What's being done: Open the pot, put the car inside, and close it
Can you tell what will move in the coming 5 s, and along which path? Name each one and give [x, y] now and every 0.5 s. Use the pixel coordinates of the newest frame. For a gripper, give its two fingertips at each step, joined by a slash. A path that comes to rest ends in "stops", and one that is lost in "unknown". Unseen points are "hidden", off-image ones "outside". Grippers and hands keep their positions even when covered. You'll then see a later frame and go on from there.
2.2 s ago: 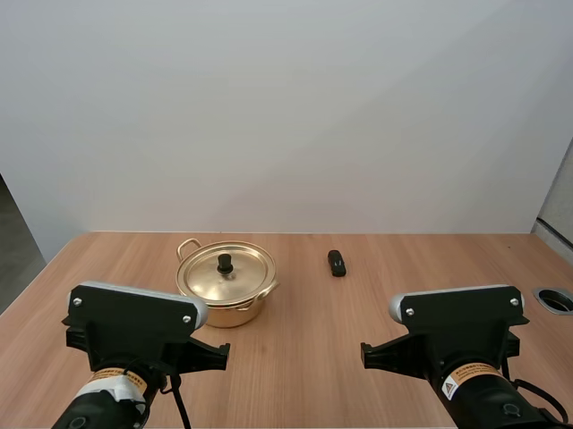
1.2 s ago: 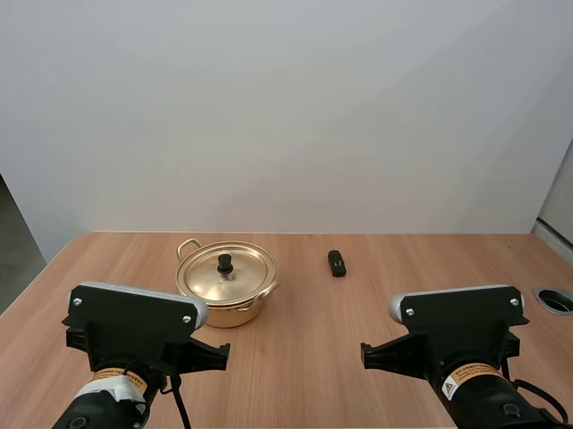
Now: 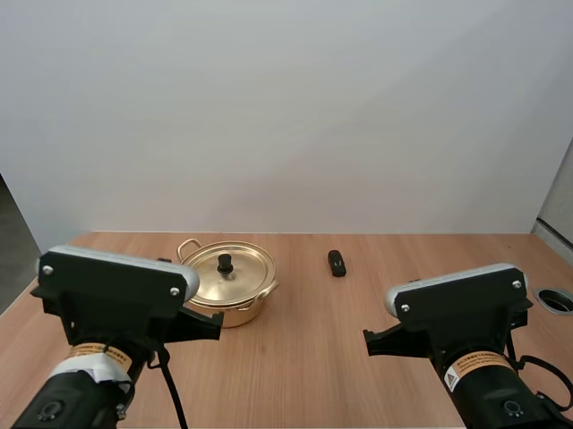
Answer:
gold pot lid with black knob: [226, 273] [226, 273] [226, 273] [226, 273] [224, 273] [223, 273] [221, 273] [204, 189] [188, 105] [171, 21] [169, 27]
robot's left gripper: [164, 267]/[164, 267] [135, 188]/[135, 188] [198, 172]/[198, 172] [206, 191]/[233, 200] [215, 247]/[247, 253] [213, 255]/[241, 262] [219, 262]/[232, 266] [233, 186]/[247, 190] [188, 45]/[210, 49] outside outside
robot's right gripper: [420, 285]/[420, 285] [467, 216]/[467, 216] [423, 265]/[423, 265] [418, 262]/[418, 262] [418, 262]/[418, 262] [418, 262]/[418, 262] [419, 262]/[419, 262] [410, 231]/[410, 231] [400, 153]/[400, 153] [344, 175]/[383, 166] [328, 225]/[361, 219]

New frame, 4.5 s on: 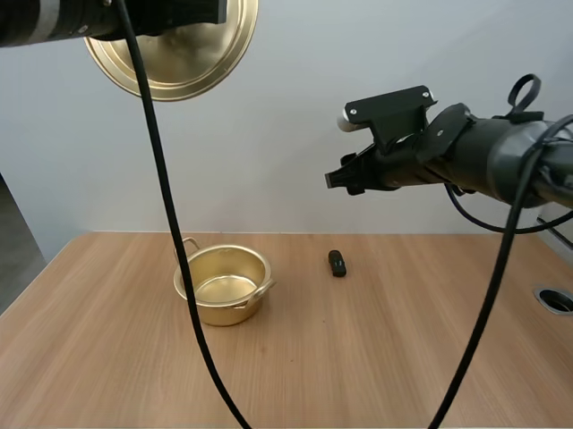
gold pot lid with black knob: [171, 21] [169, 27] [173, 31] [177, 34] [179, 35] [182, 34] [193, 32] [206, 32] [206, 35] [209, 39] [207, 44]
small black toy car: [337, 264] [337, 264] [337, 264] [336, 264] [335, 255] [308, 239] [245, 246] [215, 265] [232, 266] [233, 265] [231, 286]
robot's left gripper: outside outside [151, 5]/[178, 9] [153, 9]/[179, 12] [153, 10]/[180, 13] [155, 9]/[182, 12] [178, 4]/[204, 7] [178, 8]/[204, 12] [179, 9]/[205, 13] [182, 13]/[208, 17] [182, 16]/[207, 20]
robot's right gripper: [344, 175]/[383, 166] [328, 225]/[361, 219] [328, 246]/[358, 240] [323, 261]/[350, 256] [332, 266]/[346, 262] [310, 231]/[325, 228] [220, 239]/[232, 235] [218, 270]/[228, 262] [228, 271]/[238, 262] [230, 270]/[241, 261] [227, 272]/[243, 259]

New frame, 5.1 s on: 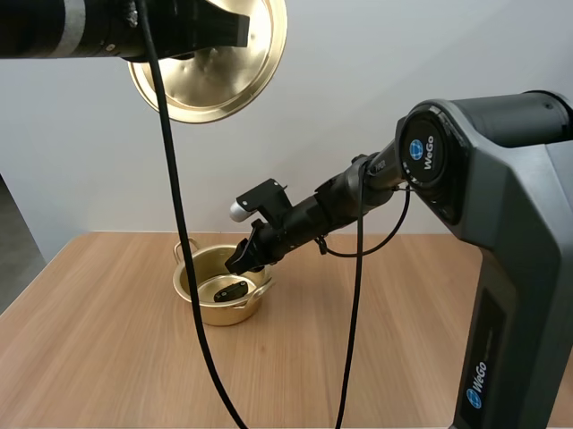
gold pot lid with black knob: [206, 46] [202, 106] [203, 194] [221, 237] [224, 250] [223, 260] [221, 269] stops
robot's left gripper: [181, 18]/[206, 22] [182, 78]/[203, 82] [196, 183]/[208, 189] [225, 228]/[235, 236] [224, 244]/[233, 251] [223, 254]/[232, 261] [219, 254]/[239, 267] [215, 197]/[245, 214] [179, 117]/[226, 127] [195, 117]/[256, 127] [185, 80]/[265, 103]
robot's right gripper: [228, 268]/[241, 258] [292, 177]/[292, 177] [382, 152]/[382, 152] [409, 149]/[409, 149] [408, 152]/[408, 152] [411, 151]/[411, 151] [411, 151]/[411, 151] [411, 151]/[411, 151] [408, 151]/[408, 151] [408, 139]/[408, 139] [417, 165]/[417, 165]

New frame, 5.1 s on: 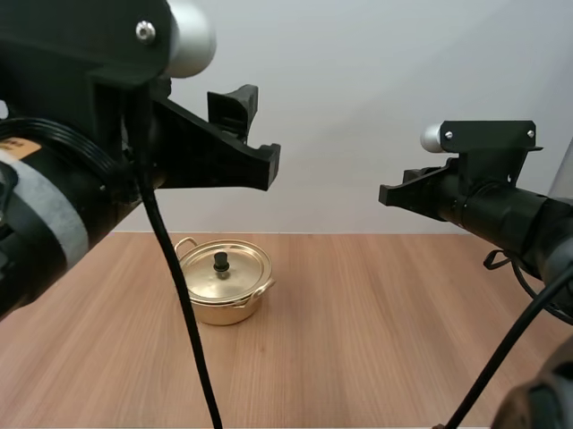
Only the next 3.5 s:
robot's left gripper: [179, 77]/[260, 99] [153, 211]/[221, 225] [121, 274]/[181, 283] [132, 311]/[187, 321] [158, 305]/[158, 305] stops
robot's right gripper: [415, 169]/[415, 169] [382, 153]/[382, 153] [399, 193]/[399, 193] [401, 192]/[401, 192] [400, 196]/[400, 196] [412, 226]/[412, 226] [429, 265]/[429, 265] [414, 303]/[414, 303]

